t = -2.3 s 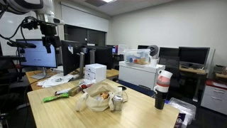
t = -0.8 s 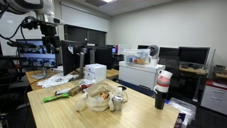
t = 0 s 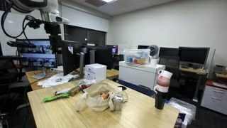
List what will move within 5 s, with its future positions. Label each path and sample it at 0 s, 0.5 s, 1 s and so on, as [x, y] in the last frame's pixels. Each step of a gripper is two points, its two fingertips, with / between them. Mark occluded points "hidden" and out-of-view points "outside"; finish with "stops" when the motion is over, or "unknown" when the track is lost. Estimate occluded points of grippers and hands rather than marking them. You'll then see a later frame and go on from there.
gripper: [60, 54]/[56, 53] [67, 54]/[64, 52] [68, 54]/[66, 53] [70, 55]/[68, 53] [78, 62]/[76, 58] [87, 69]/[85, 65] [89, 73]/[87, 68] [91, 76]/[89, 71] [98, 88]/[95, 82] [103, 95]/[100, 89] [106, 97]/[101, 93]

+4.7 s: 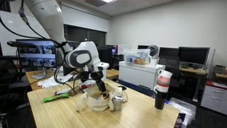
cream canvas tote bag: [100, 97] [100, 97] [100, 97] [100, 97] [101, 99] [102, 100] [103, 100] [104, 99] [105, 97] [104, 99] [104, 101]
shiny metal canister: [117, 103] [117, 103] [117, 103] [117, 103] [119, 105] [121, 107] [122, 108] stops
blue and brown snack packet: [100, 97] [100, 97] [100, 97] [100, 98] [100, 99] [99, 100] [99, 99] [99, 94] [99, 90] [100, 94] [101, 98]
orange snack packet: [104, 96] [104, 96] [103, 97] [103, 97] [103, 98] [103, 98] [103, 96] [103, 90] [103, 87] [104, 94] [104, 101]
gripper: [105, 96]/[101, 91] [106, 98]/[101, 94] [106, 100]/[100, 96] [107, 102]/[102, 98] [107, 103]/[104, 101] [107, 104]/[105, 103] [107, 101]/[106, 100] [108, 96]/[107, 95] [108, 91]/[106, 90] [107, 91]/[105, 90] [105, 91]/[101, 89]

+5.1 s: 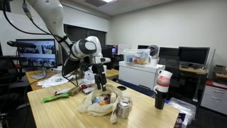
blue and brown snack packet: [101, 99] [101, 99] [101, 99] [101, 99] [101, 100] [102, 99] [102, 95] [103, 86] [98, 80] [92, 78] [94, 86]
gripper: [104, 91]/[100, 90] [101, 95]/[97, 93] [102, 99]/[99, 97] [104, 101]/[101, 98] [105, 102]/[103, 100] [106, 99]/[105, 99] [106, 94]/[106, 93] [108, 83]/[108, 83] [102, 77]/[101, 77] [95, 76]/[94, 75] [94, 77]/[92, 75]

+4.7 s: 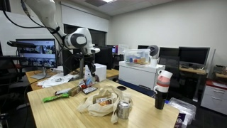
blue and brown snack packet: [91, 80] [95, 89] stops
gripper: [94, 76]/[93, 75] [95, 77]/[92, 75] [100, 81]/[97, 77] [99, 88]/[98, 84] [98, 100]/[99, 95] [102, 107]/[104, 100] [107, 103]/[108, 96] [105, 104]/[106, 98] [105, 104]/[106, 100] [105, 101]/[105, 101] [105, 101]/[105, 101]

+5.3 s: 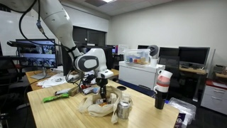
gripper: [105, 102]/[105, 101] [105, 103]/[106, 98] [106, 101]/[106, 95] [105, 103]/[106, 97] [104, 110]/[106, 103] [104, 109]/[106, 102] [106, 107]/[108, 100] [106, 106]/[108, 98] [100, 107]/[104, 99] [93, 112]/[101, 104] [92, 113]/[101, 105]

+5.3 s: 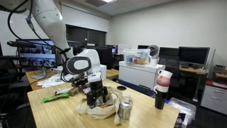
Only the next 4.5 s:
cream canvas tote bag: [104, 103] [104, 103] [104, 104] [104, 104] [104, 104] [105, 103] [105, 103] [107, 99] [111, 94] [113, 89]
orange snack packet: [105, 106] [105, 106] [104, 106] [104, 107] [104, 107] [104, 106] [104, 106] [104, 98] hidden hidden
gripper: [95, 110]/[105, 103] [96, 107]/[104, 99] [98, 110]/[104, 101] [98, 114]/[104, 105] [102, 115]/[105, 107] [103, 112]/[105, 108] [104, 111]/[105, 107] [105, 102]/[107, 98] [110, 93]/[111, 89] [111, 83]/[112, 80]

